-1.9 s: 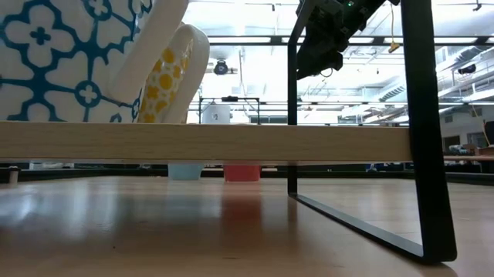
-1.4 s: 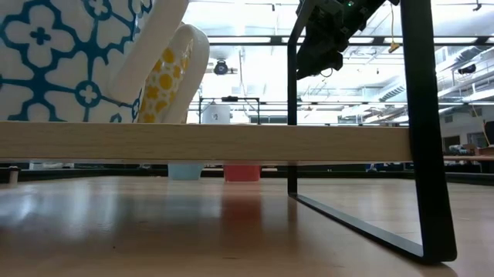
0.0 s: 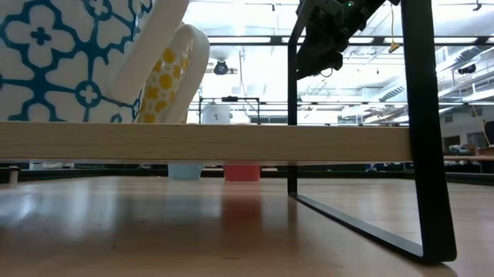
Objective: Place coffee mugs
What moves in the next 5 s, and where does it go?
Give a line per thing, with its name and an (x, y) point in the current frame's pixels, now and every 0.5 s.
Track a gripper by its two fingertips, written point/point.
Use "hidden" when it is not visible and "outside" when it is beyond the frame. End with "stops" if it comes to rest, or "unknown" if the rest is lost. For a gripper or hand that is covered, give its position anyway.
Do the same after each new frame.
robot's left gripper: outside outside outside (170, 36)/(177, 31) (213, 56)/(221, 52) (222, 94)/(230, 91) (220, 117)/(230, 115) (223, 128)/(232, 127) (215, 129)/(224, 128) (215, 129)/(225, 128) (214, 139)/(223, 138)
robot's right gripper: (292, 69)/(296, 78) (292, 69)/(296, 77) (280, 61)/(284, 70) (281, 73)/(288, 79) (291, 85)/(299, 90) (295, 89)/(303, 93) stops

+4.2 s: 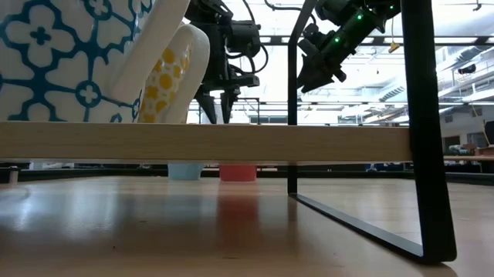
red mug: (238, 153) (235, 152) (233, 151) (228, 150) (218, 150) (209, 149) (205, 148) (211, 148) (210, 145) (187, 91) (143, 43)
robot's left gripper: (216, 129)/(226, 128) (216, 130)/(226, 129) (214, 139)/(221, 138) (212, 138)/(213, 138) (197, 137)/(198, 136) (196, 138)/(199, 138) (193, 137)/(202, 137) (195, 137)/(201, 137) (201, 129)/(202, 129) (185, 89)/(185, 89) (152, 46)/(152, 45)

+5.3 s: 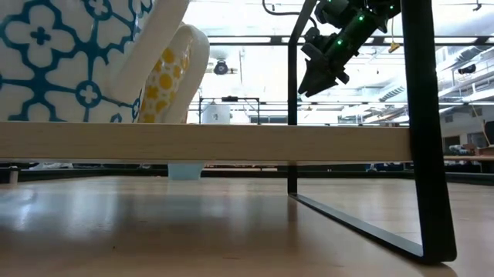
robot's left gripper: (121, 44)/(121, 44) (66, 56)/(66, 55) (30, 56)/(29, 55) (15, 46)/(13, 45) (6, 40)/(4, 39) (2, 47)/outside outside outside outside outside outside

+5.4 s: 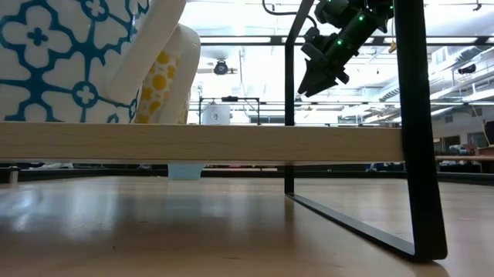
robot's left gripper: outside outside (6, 22)/outside outside outside outside outside outside outside (98, 46)/(99, 39) (168, 74)/(174, 71)

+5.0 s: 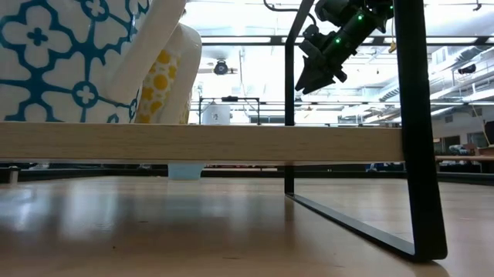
light blue mug: (184, 155) (184, 155) (184, 155) (184, 155) (185, 155) (200, 134) (220, 74) hidden hidden hidden hidden
robot's left gripper: (168, 74)/(174, 71) (168, 115)/(175, 114) (166, 141)/(173, 141) (165, 149)/(172, 150) (172, 148)/(173, 148) (183, 131)/(184, 131) (198, 83)/(199, 82) (213, 30)/(214, 29) outside outside outside
robot's right gripper: (296, 91)/(304, 94) (296, 91)/(304, 94) (296, 91)/(304, 94) (296, 91)/(304, 94) (302, 96)/(309, 99) (314, 92)/(319, 94) (318, 95)/(324, 97) stops

